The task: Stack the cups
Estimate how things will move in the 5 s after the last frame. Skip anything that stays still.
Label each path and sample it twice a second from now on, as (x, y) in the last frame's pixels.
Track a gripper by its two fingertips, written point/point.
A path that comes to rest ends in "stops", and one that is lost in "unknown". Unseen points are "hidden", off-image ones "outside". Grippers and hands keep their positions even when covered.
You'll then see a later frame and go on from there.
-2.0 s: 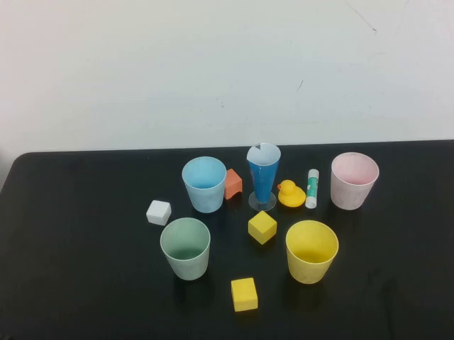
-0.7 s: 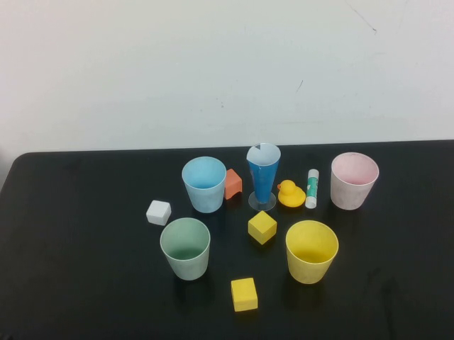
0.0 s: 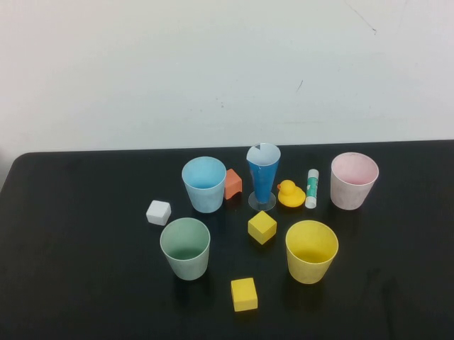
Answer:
green cup: (186, 248) (186, 248) (186, 248) (186, 248) (186, 248) (195, 221) (206, 169) (202, 161) (202, 176) stops
robot's left gripper: outside outside (16, 206)/(16, 206) (145, 188)/(145, 188) (178, 191)/(207, 200) (201, 214)/(203, 214) (209, 87)/(210, 87) (209, 118)/(211, 119) (202, 39)/(203, 40) outside (18, 56)/(19, 57)
robot's right gripper: outside outside outside outside outside outside outside outside outside (438, 179)/(439, 179) (399, 141)/(413, 128)

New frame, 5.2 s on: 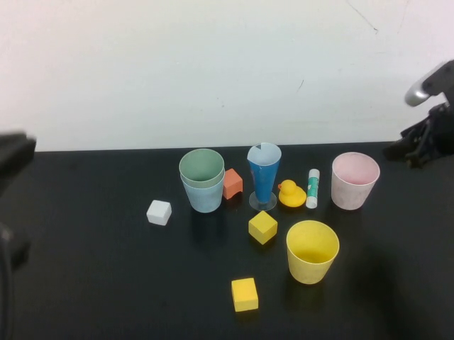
pink cup: (353, 180) (348, 182) (348, 183) (357, 180) (360, 173) (353, 171) (353, 171) (356, 157) (344, 175) (324, 221) (319, 239)
robot's left gripper: (5, 113)/(6, 113) (4, 145)/(4, 145) outside outside/(0, 164) (5, 180)/(6, 180) (6, 180)/(7, 180) (6, 180)/(7, 180) (7, 184)/(7, 184) (32, 215)/(33, 215) outside outside
robot's right gripper: (387, 153)/(402, 140) (358, 178)/(370, 168) (349, 128)/(350, 128) (357, 160)/(363, 152) (355, 176)/(362, 170) (344, 158)/(350, 151) (364, 154)/(378, 140) (363, 171)/(365, 169) (350, 125)/(351, 124) (326, 196)/(327, 196) (324, 227)/(326, 221)

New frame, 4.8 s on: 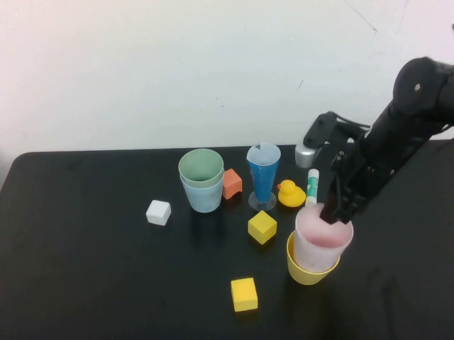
pink cup: (322, 237) (313, 244) (271, 214) (207, 119) (214, 158) (197, 163) (196, 169) (195, 166) (197, 165) stops
yellow cup: (312, 254) (311, 254) (264, 223) (202, 125) (211, 165) (198, 169) (197, 174) (196, 171) (199, 170) stops
robot's left gripper: outside outside outside outside outside outside outside outside outside (5, 306)/(6, 306) (9, 308)/(9, 308)
robot's right gripper: (325, 218)/(326, 216) (310, 232)/(318, 218) (271, 208)/(272, 207) (209, 110)/(210, 108) (218, 146)/(219, 143) (210, 112)/(217, 98) outside (426, 112)/(427, 111) outside outside outside

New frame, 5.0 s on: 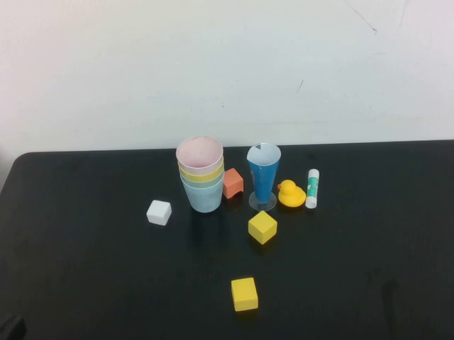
robot's left gripper: (9, 308)/(9, 308) outside outside (4, 328)/(4, 328) stops

